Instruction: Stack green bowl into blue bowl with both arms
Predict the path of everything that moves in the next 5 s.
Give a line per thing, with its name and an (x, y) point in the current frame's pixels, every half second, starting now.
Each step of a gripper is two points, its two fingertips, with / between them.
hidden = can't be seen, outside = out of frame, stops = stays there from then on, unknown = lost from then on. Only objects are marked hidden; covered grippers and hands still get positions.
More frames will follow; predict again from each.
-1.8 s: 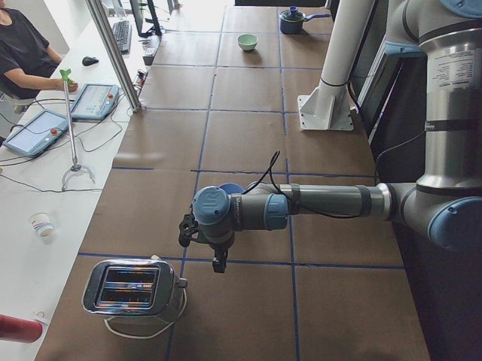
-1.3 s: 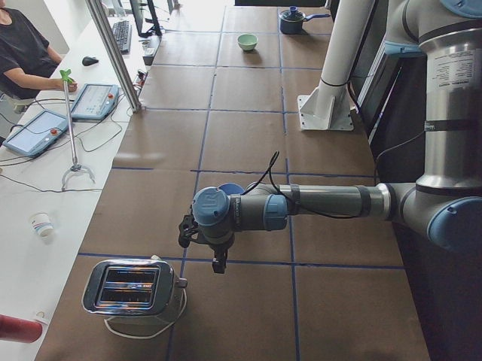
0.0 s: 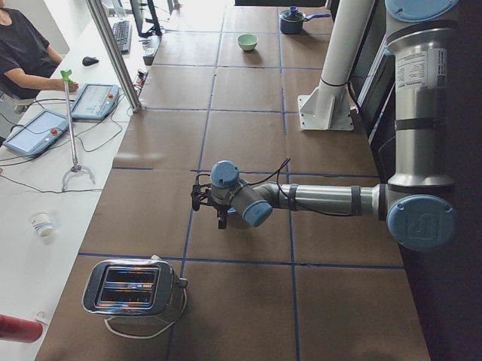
blue bowl: (230, 198) (229, 199) (224, 183) (217, 153) (212, 126) (221, 119) (230, 111) (237, 106) stops
robot's left gripper: (222, 224)/(222, 203) (228, 220)/(227, 201) (230, 214)/(229, 208) (230, 191)/(230, 190) (220, 135)/(220, 135) (231, 113)/(231, 112) (237, 113)/(237, 113) (238, 115)/(237, 110) (233, 118)/(228, 103) (235, 117)/(230, 102) (235, 116)/(232, 101)
robot's right gripper: (247, 2)/outside (247, 2)/outside (247, 2)/outside (245, 1)/outside (245, 1)/outside (245, 1)/outside (245, 2)/outside (245, 1)/outside (245, 2)/outside (243, 14)/(243, 10) (246, 29)/(247, 25)

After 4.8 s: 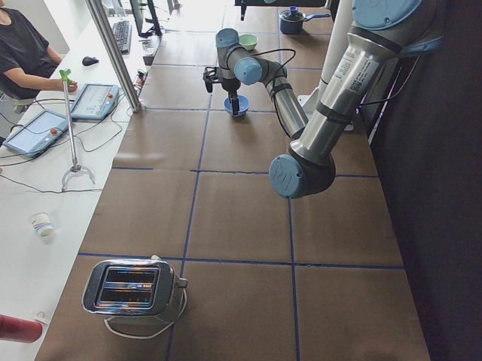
green bowl: (247, 42) (247, 42) (247, 42) (242, 44) (233, 47) (223, 50) hidden hidden hidden hidden hidden
robot's left gripper: (235, 115)/(232, 100) (236, 117)/(232, 103) (236, 119)/(232, 104) (236, 119)/(232, 104) (235, 123)/(230, 108) (233, 130)/(229, 115) (235, 136)/(231, 122) (235, 138)/(231, 124) (236, 140)/(231, 126) (237, 143)/(232, 128) (230, 150)/(227, 135)
robot's right gripper: (245, 23)/(245, 18) (248, 35)/(249, 31) (250, 39)/(251, 35) (250, 40)/(250, 39) (240, 38)/(240, 38) (229, 49)/(229, 49) (236, 77)/(236, 77) (242, 91)/(242, 91) (239, 92)/(240, 91) (235, 89)/(237, 87) (230, 76)/(231, 70)

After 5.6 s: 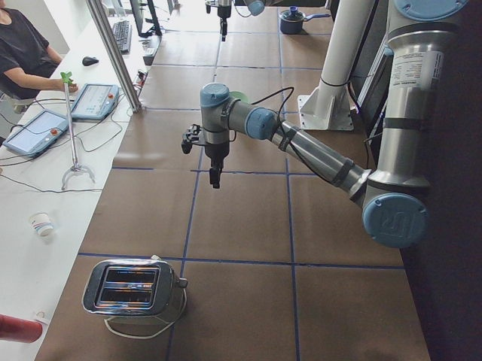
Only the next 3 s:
robot's left gripper: (217, 187)/(221, 168) (206, 235)/(213, 211) (216, 273)/(222, 245) (219, 280)/(225, 252) stops
robot's right gripper: (226, 44)/(224, 37) (235, 17)/(232, 12) (239, 10)/(237, 6) (240, 9)/(239, 4) (241, 6)/(241, 1) stops

